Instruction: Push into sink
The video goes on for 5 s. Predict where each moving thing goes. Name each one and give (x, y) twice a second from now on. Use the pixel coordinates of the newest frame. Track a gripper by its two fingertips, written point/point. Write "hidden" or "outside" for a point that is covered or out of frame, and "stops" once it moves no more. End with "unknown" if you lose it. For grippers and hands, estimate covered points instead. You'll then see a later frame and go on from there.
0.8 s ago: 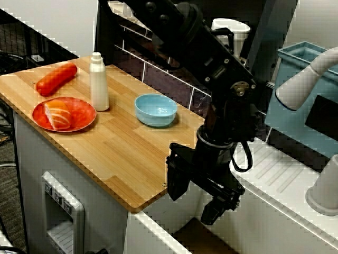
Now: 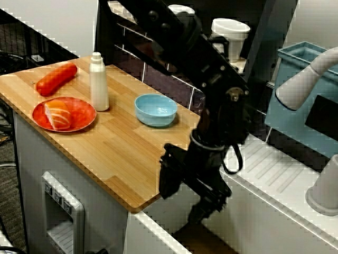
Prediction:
light blue bowl: (156, 110) (156, 110) (156, 110) (156, 110) (156, 110) (156, 110) (156, 110) (156, 110) (156, 110) (159, 116) (174, 138)
black robot gripper: (166, 195)/(194, 221) (174, 140)/(201, 160) (185, 106)/(209, 123) (183, 103)/(199, 121) (176, 100)/(185, 118) (162, 97)/(168, 115) (151, 98)/(157, 115) (151, 101)/(159, 118) (150, 108)/(158, 129) (159, 123)/(168, 149) (177, 147)/(188, 176)

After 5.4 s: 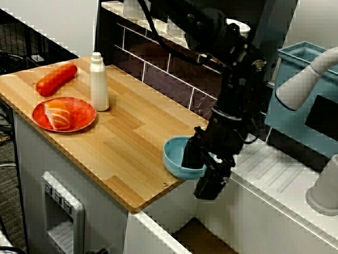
light blue bowl: (187, 158) (199, 183) (200, 217) (201, 235) stops
black robot gripper: (192, 167)/(204, 198) (195, 193)/(208, 216) (196, 200)/(211, 225) (196, 207)/(211, 232) stops

